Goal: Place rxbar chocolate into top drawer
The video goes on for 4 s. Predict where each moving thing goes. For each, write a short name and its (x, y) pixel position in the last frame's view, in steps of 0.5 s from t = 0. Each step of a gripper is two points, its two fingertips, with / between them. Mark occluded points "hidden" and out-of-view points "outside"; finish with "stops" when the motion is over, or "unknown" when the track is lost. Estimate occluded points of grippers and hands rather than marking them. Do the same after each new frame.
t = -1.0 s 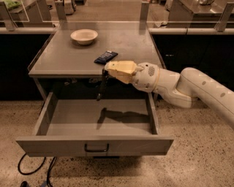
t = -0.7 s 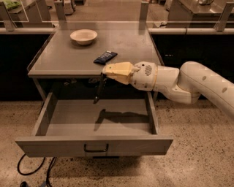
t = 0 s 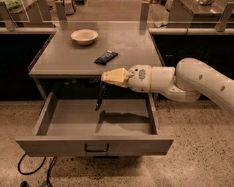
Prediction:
black chocolate rxbar: (101, 94) (103, 95) (108, 97) (115, 96) (117, 100) (117, 105) (116, 110) (116, 111) (117, 113)
robot gripper: (102, 79)/(103, 77) (103, 82)/(105, 80) (109, 85)/(111, 83) (114, 85)/(116, 83) (116, 90)/(118, 88) (115, 95)/(117, 93) (114, 100)/(117, 98) (115, 102)/(117, 100) (115, 103)/(118, 101)

